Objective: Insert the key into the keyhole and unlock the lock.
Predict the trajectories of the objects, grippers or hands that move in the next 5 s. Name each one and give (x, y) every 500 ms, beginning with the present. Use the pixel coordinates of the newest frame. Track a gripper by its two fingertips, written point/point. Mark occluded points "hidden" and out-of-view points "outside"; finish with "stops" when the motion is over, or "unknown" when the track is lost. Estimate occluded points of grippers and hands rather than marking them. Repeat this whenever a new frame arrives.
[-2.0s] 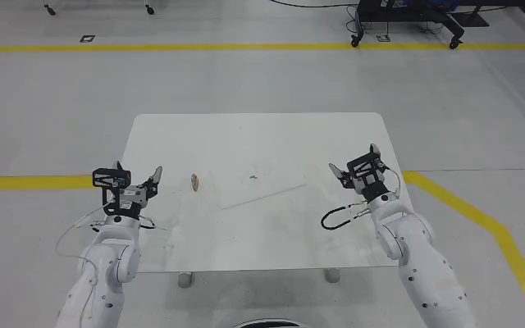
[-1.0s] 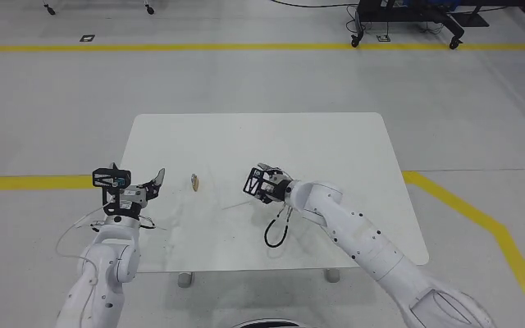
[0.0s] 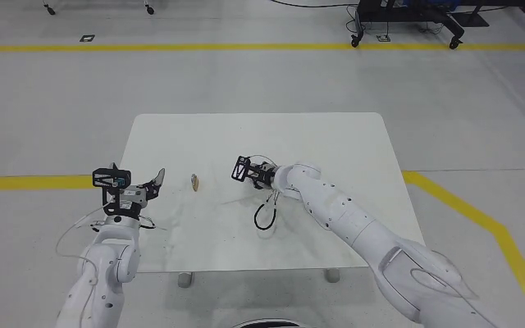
small silver key: hidden hidden hidden hidden hidden hidden (267, 168) (264, 165) (259, 160) (254, 155) (249, 154)
thin white sheet: (258, 175) (262, 172) (275, 174) (274, 176) (273, 179) (273, 182) stops
robot's left gripper: (114, 166)/(169, 172) (114, 166)/(169, 172) (114, 166)/(169, 172) (131, 170)/(182, 185) (183, 163)/(225, 191) (211, 168)/(244, 197) (212, 165)/(247, 193) (206, 161)/(247, 187) (213, 161)/(223, 188) (232, 159)/(229, 176) (240, 161)/(241, 170)
robot's right gripper: (248, 178)/(251, 170) (252, 172)/(252, 171) (263, 172)/(263, 171) (264, 174)/(264, 174) (257, 176)/(257, 176) (259, 178)/(259, 178) (261, 171)/(261, 171) (268, 164)/(268, 163) (258, 163)/(258, 163) (253, 147)/(253, 147) (251, 146)/(251, 146)

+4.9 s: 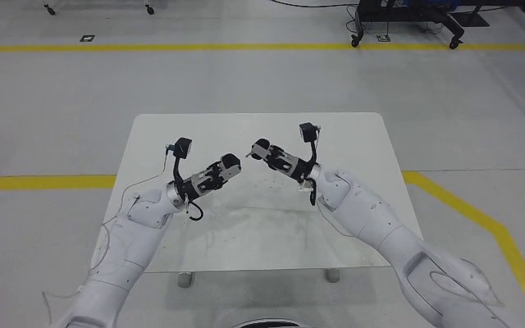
small silver key: (250, 153) (244, 159) (241, 162) (239, 162) (238, 163) (238, 163) (237, 163) (237, 163) (253, 148) stops
robot's left gripper: (239, 161)/(239, 170) (240, 160)/(241, 168) (240, 161)/(241, 164) (236, 159)/(236, 159) (235, 160)/(235, 160) (235, 160)/(235, 161) (234, 159)/(234, 159) (235, 161)/(235, 161) (208, 157)/(216, 175) (165, 178)/(205, 196) (185, 173)/(207, 181)
robot's right gripper: (251, 146)/(251, 146) (245, 152)/(245, 151) (241, 153)/(241, 153) (239, 156)/(239, 156) (237, 160)/(237, 160) (237, 162)/(237, 162) (238, 163)/(239, 159) (237, 163)/(237, 163) (256, 147)/(256, 147) stops

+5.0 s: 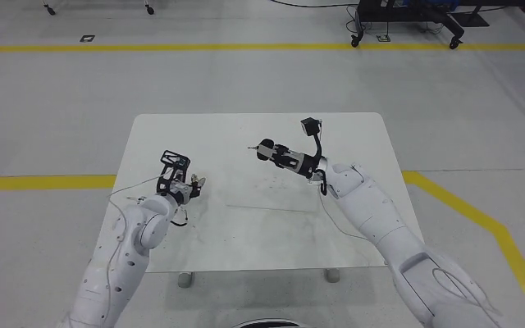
small silver key: (253, 148) (253, 148) (253, 148) (253, 148) (265, 144) (258, 157) (255, 160) (253, 159) stops
brass padlock: (195, 182) (197, 180) (216, 182) (215, 175) (221, 182) (235, 180) (235, 175) (234, 164) (233, 157) stops
robot's left gripper: (185, 173)/(207, 181) (196, 177)/(197, 177) (212, 178)/(213, 179) (212, 171)/(212, 172) (218, 177)/(218, 176) (232, 176)/(232, 175) (233, 171)/(232, 171) (232, 156)/(232, 156) stops
robot's right gripper: (256, 147)/(256, 147) (256, 147)/(256, 147) (256, 147)/(256, 147) (256, 147)/(256, 147) (269, 144)/(269, 144) (263, 158)/(263, 157) (259, 160)/(259, 160) (258, 161)/(258, 161) (254, 160)/(254, 160) stops

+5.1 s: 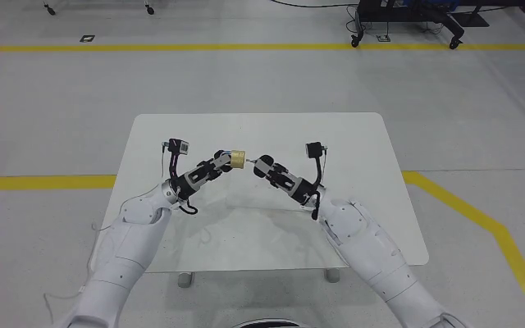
small silver key: (251, 161) (250, 162) (250, 166) (254, 168) (252, 165) (248, 164) (242, 169) stops
brass padlock: (235, 159) (235, 161) (235, 164) (223, 173) (215, 167) (221, 164) (230, 160) stops
robot's left gripper: (231, 156)/(231, 156) (233, 159)/(233, 159) (231, 161)/(231, 161) (233, 164)/(233, 164) (229, 156)/(229, 156) (231, 152)/(231, 151) (243, 150)/(243, 150) stops
robot's right gripper: (254, 161)/(255, 161) (253, 162)/(253, 162) (254, 167)/(254, 167) (256, 167)/(256, 167) (256, 163)/(256, 162) (250, 164)/(250, 163) (240, 170)/(241, 169) (238, 171)/(238, 170) (239, 169)/(240, 168) stops

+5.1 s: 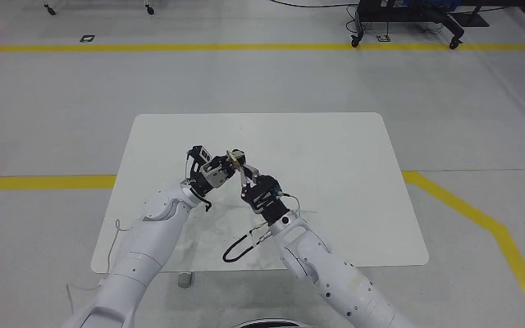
robot's right gripper: (239, 167)/(240, 167) (236, 170)/(237, 169) (235, 167)/(235, 166) (230, 178)/(253, 163) (235, 176)/(245, 169) (238, 172)/(238, 172) (240, 171)/(240, 170) (250, 169)/(250, 168) (249, 167)/(249, 167) (244, 169)/(253, 164) (239, 178)/(266, 162)

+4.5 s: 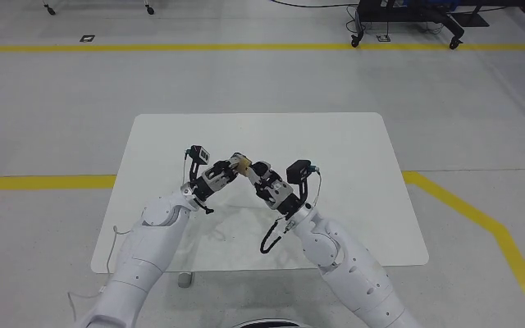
small silver key: (249, 170) (246, 168) (243, 167) (243, 167) (246, 169) (249, 168) (254, 166) (262, 162) (267, 166) (270, 176) (273, 187)
brass padlock: (241, 164) (239, 161) (236, 158) (236, 158) (240, 161) (242, 161) (245, 159) (250, 160) (257, 164) (263, 171) (269, 178)
robot's left gripper: (246, 157)/(246, 157) (244, 155)/(244, 155) (239, 150)/(239, 150) (239, 149)/(239, 149) (242, 152)/(241, 152) (242, 153)/(242, 152) (243, 153)/(243, 152) (245, 153)/(245, 153) (258, 163)/(258, 163) (269, 177)/(273, 174) (236, 171)/(257, 160)
robot's right gripper: (244, 169)/(253, 164) (239, 178)/(266, 162) (245, 181)/(259, 176) (245, 169)/(247, 175) (245, 170)/(244, 173) (247, 170)/(247, 170) (252, 167)/(251, 167) (283, 142)/(254, 173) (337, 131)/(294, 152) stops

